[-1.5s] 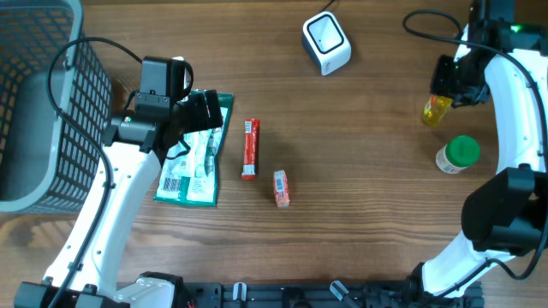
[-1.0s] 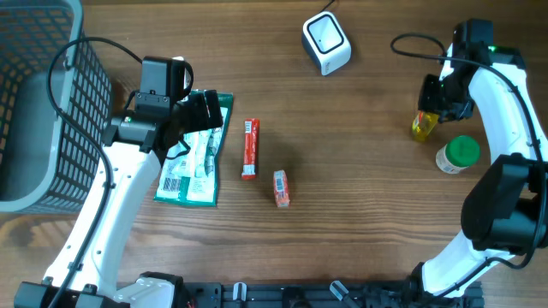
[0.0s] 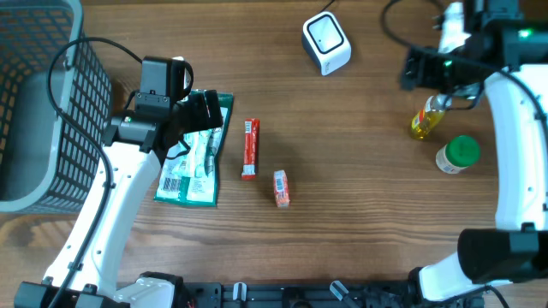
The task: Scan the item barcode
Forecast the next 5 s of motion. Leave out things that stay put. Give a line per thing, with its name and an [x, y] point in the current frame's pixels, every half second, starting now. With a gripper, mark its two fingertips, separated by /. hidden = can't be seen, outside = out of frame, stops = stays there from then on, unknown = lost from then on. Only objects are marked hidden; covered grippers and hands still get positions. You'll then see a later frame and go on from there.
small pink tissue pack: [281, 188] [281, 188] [281, 188] [281, 188] [281, 188] [281, 188] [281, 188] [280, 189] [276, 190] [267, 191] [261, 192]
robot's right gripper: [398, 80]/[440, 87] [306, 140]/[333, 139] [271, 188]/[296, 183] [274, 184]/[286, 183] [300, 176]/[300, 176] [296, 185]/[296, 185] [291, 190]/[292, 190] [289, 188]/[290, 188] [288, 186]/[288, 186] [280, 188]/[280, 188] [268, 189]/[268, 189]

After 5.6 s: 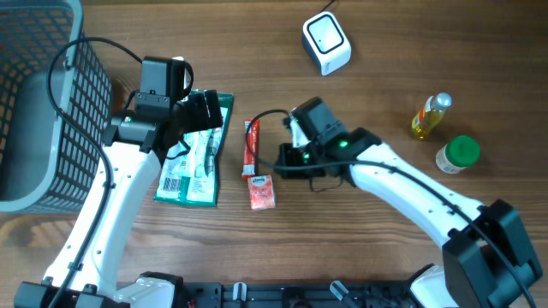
small pink tissue pack: [261, 192] [261, 192] [261, 192] [261, 192] [261, 192] [261, 193] [261, 193] [260, 193] [265, 188] [271, 168] [270, 168]
robot's right gripper: [276, 168]/[279, 168] [284, 170]/[295, 171] [280, 177]/[292, 177] [252, 171]/[288, 164] [265, 174]/[286, 170] [268, 184]/[283, 181] [267, 190]/[279, 188] [268, 195]/[277, 194] [278, 190]/[279, 190] [282, 165]/[283, 165] [281, 168]/[281, 168]

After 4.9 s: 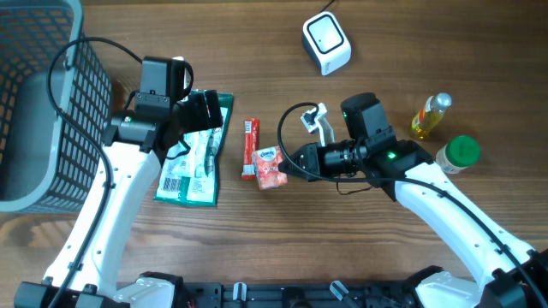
small pink tissue pack: [270, 168] [270, 169] [272, 168] [286, 166] [301, 163] [308, 165] [311, 170] [312, 171] [311, 167] [311, 166] [325, 151]
robot's right gripper: [281, 167]/[281, 167] [281, 168]/[281, 168] [281, 168]/[281, 168] [287, 169]/[287, 169] [318, 162]/[318, 162] [322, 165]/[322, 165] [327, 169]/[327, 169] [327, 169]/[327, 169] [326, 164]/[326, 164] [327, 163]/[327, 163] [334, 154]/[334, 154]

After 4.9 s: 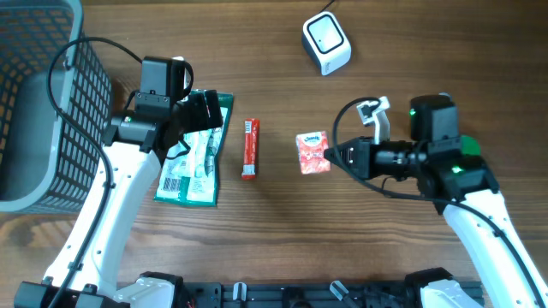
small pink tissue pack: [313, 152] [374, 145] [399, 147] [407, 154] [413, 158] stops
robot's right gripper: [327, 153]/[328, 153] [390, 122]/[390, 122] [405, 150]/[406, 150] [407, 152]/[408, 152] [402, 151]/[409, 151] [353, 134]/[371, 135] [277, 144]/[312, 149] [248, 159]/[249, 159] [239, 163]/[239, 163] [230, 152]/[230, 152] [231, 152]/[231, 152]

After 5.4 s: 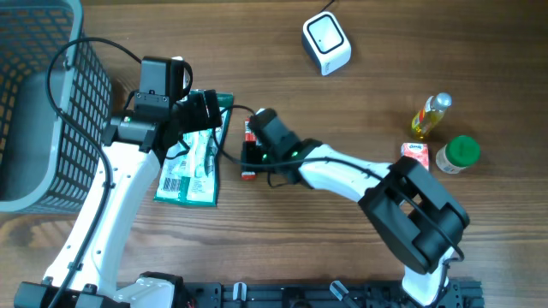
red stick sachet: [250, 149] [250, 149] [251, 149] [256, 151] [279, 157] [292, 160] stops
robot's left gripper: [169, 112]/[213, 105] [169, 112]/[213, 105] [169, 112]/[213, 105] [169, 112]/[213, 105] [169, 112]/[213, 105] [169, 112]/[213, 105] [169, 112]/[213, 105] [169, 112]/[213, 105] [169, 112]/[213, 105] [169, 112]/[213, 105] [205, 112]/[206, 112]
robot's right gripper: [243, 157]/[243, 157] [245, 151]/[245, 151] [246, 154]/[247, 154] [255, 160]/[256, 160] [304, 164]/[304, 164] [298, 156]/[298, 156] [285, 172]/[285, 172] [299, 180]/[299, 180] [300, 172]/[313, 171] [307, 166]/[324, 165] [307, 166]/[325, 165]

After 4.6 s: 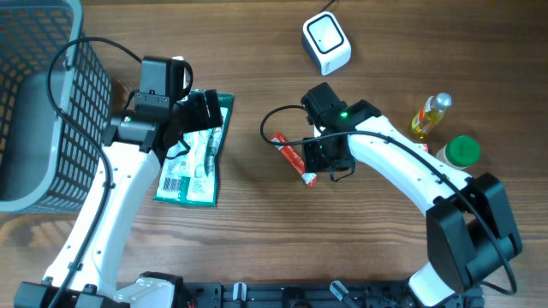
robot's left gripper: [170, 112]/[214, 105] [209, 116]/[209, 116] [236, 136]/[236, 136] [242, 137]/[242, 137] [242, 136]/[242, 136] [243, 136]/[243, 136] [244, 132]/[244, 132] [270, 135]/[270, 135] [278, 144]/[278, 144] stops
robot's right gripper: [307, 166]/[324, 165] [306, 166]/[326, 165] [309, 165]/[330, 164] [309, 166]/[330, 165] [309, 166]/[331, 165] [310, 166]/[331, 165] [311, 167]/[333, 166] [317, 165]/[339, 165] [309, 171]/[327, 171] [301, 174]/[318, 176] [299, 173]/[313, 176]

